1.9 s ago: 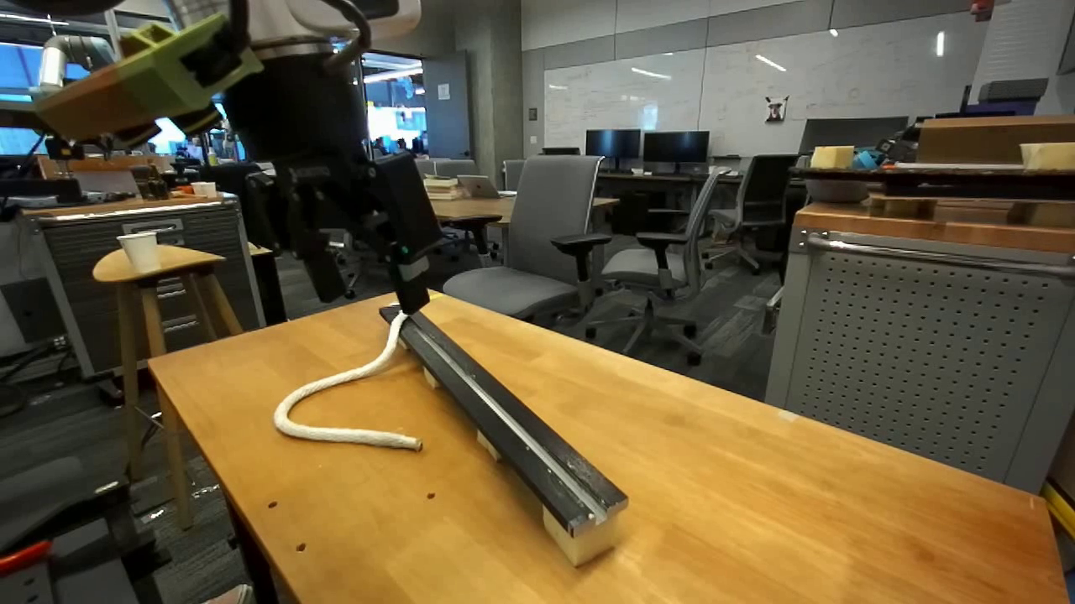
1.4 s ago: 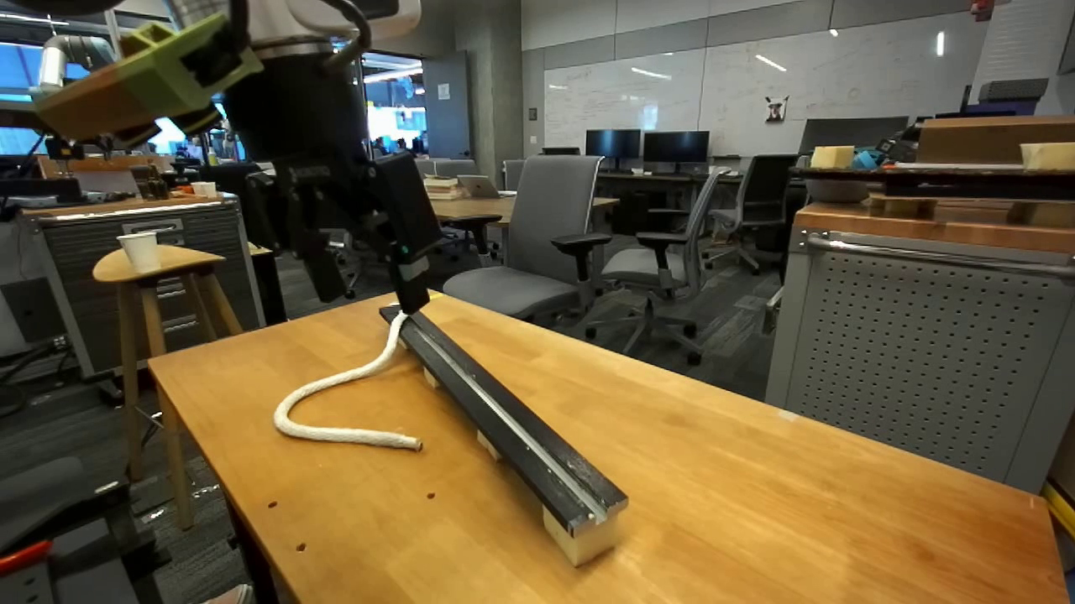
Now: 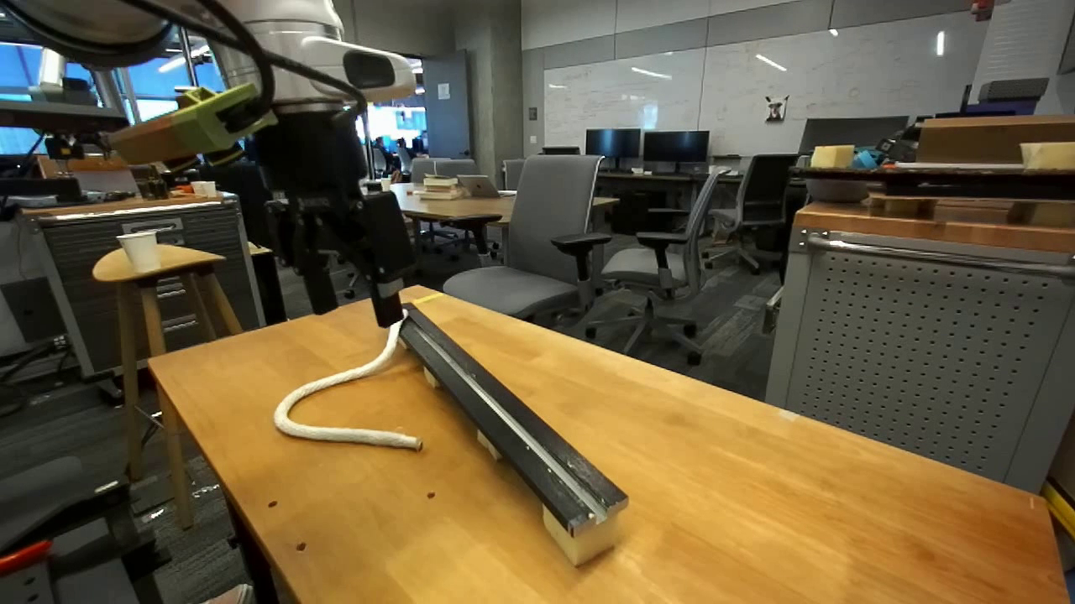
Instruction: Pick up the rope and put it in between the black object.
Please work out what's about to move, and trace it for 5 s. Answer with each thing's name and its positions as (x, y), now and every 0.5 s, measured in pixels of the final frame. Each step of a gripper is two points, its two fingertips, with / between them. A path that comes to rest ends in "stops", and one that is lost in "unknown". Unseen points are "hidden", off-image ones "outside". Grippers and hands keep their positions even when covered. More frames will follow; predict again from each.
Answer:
gripper: (392, 323)/(330, 314) (370, 360)/(333, 343) (366, 368)/(348, 341) (403, 366)/(393, 335) (412, 358)/(401, 328) (412, 358)/(401, 328) (412, 358)/(401, 328) (412, 358)/(401, 328) (412, 358)/(401, 328) (403, 379)/(400, 345) (380, 416)/(390, 375)

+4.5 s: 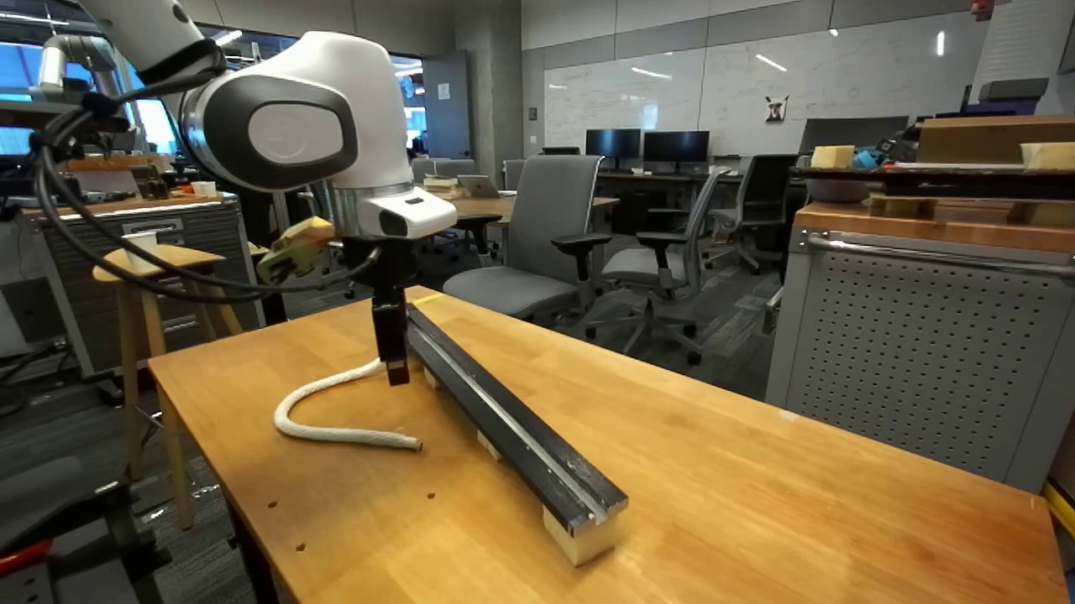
white rope: (343, 391) (343, 391) (343, 391) (343, 391) (343, 391) (342, 391) (344, 391) (357, 384) (387, 376) (417, 368) (455, 346)
gripper: (401, 383)/(399, 348) (379, 416)/(390, 375) (376, 428)/(392, 387) (399, 443)/(416, 404) (413, 449)/(421, 428) (401, 445)/(404, 439) (404, 441)/(406, 436) (420, 409)/(422, 404) (445, 378)/(447, 373) (491, 350)/(493, 345) (536, 317)/(539, 311)

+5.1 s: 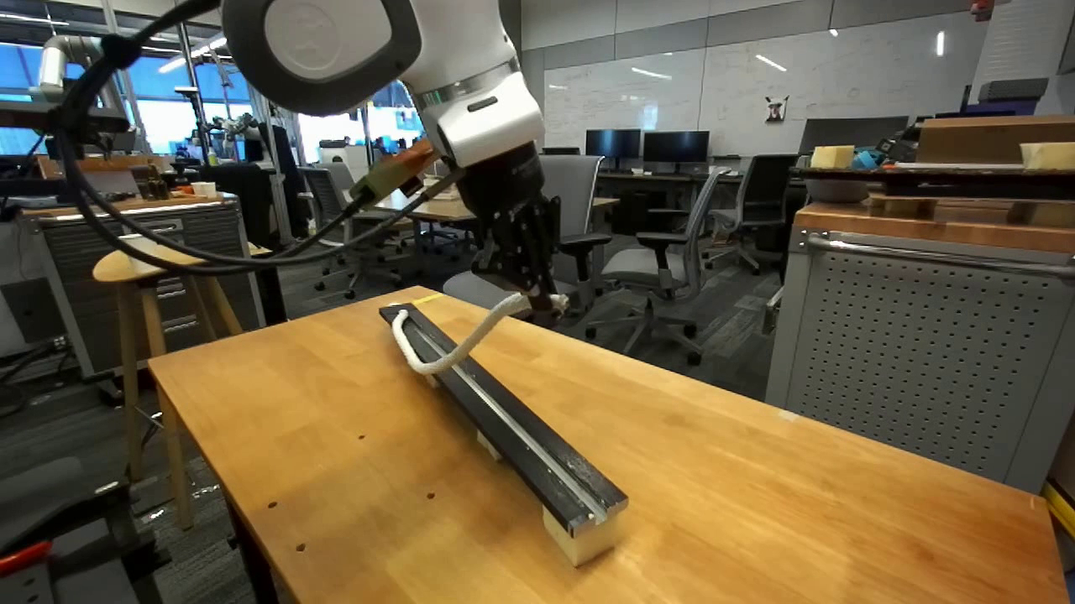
white rope: (465, 341) (488, 314) (491, 323) (487, 348) (492, 365) (495, 384) (495, 393) (495, 401) (500, 408) stops
gripper: (544, 309)/(548, 303) (574, 291)/(579, 285) (575, 306)/(580, 299) (575, 343)/(580, 337) (582, 396)/(588, 389) (576, 422)/(581, 415) (578, 448)/(583, 441) (587, 474)/(592, 467) (596, 495)/(600, 487) stops

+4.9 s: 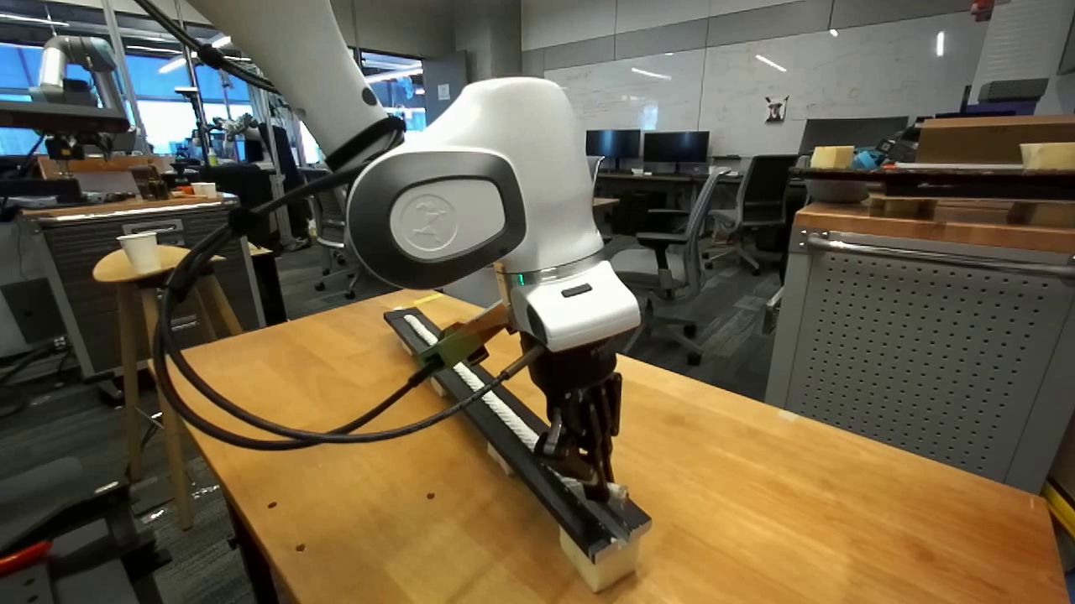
gripper: (599, 499)/(603, 492) (586, 511)/(591, 504) (585, 515)/(591, 508) (588, 515)/(595, 508) (595, 510)/(602, 504) (594, 514)/(605, 504) (582, 535)/(632, 490) (585, 509)/(645, 449) (573, 421)/(615, 363) (504, 356)/(526, 310) (438, 330)/(442, 297)

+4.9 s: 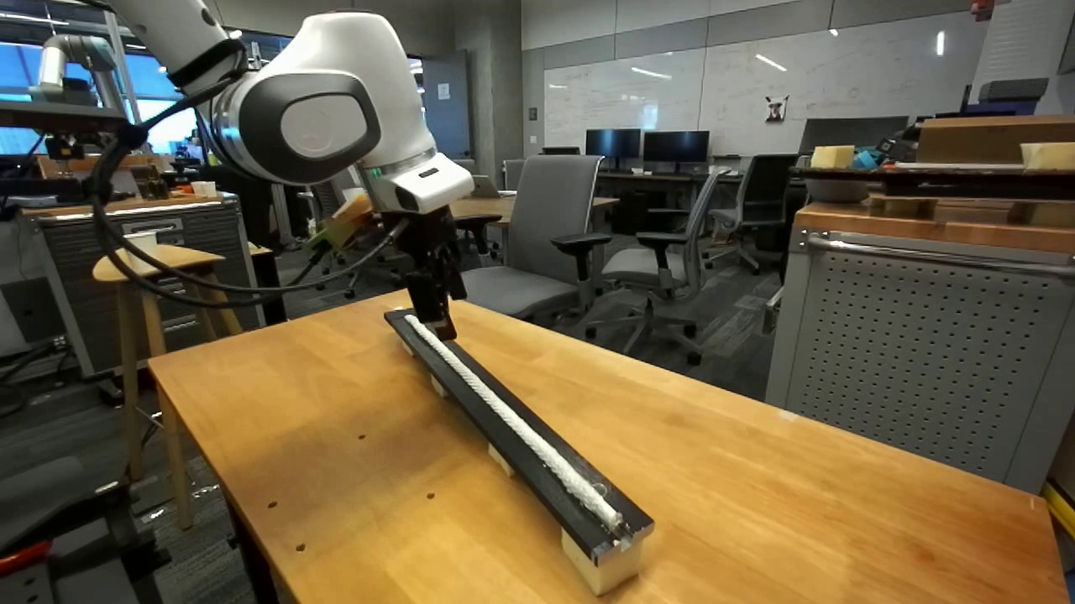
gripper: (450, 337)/(459, 300) (409, 310)/(401, 286) (398, 305)/(383, 285) (399, 313)/(385, 292) (407, 317)/(393, 297) (396, 299)/(380, 285) (400, 307)/(385, 297) (416, 296)/(401, 287) (408, 296)/(397, 287) (409, 299)/(407, 296) (410, 305)/(409, 305)

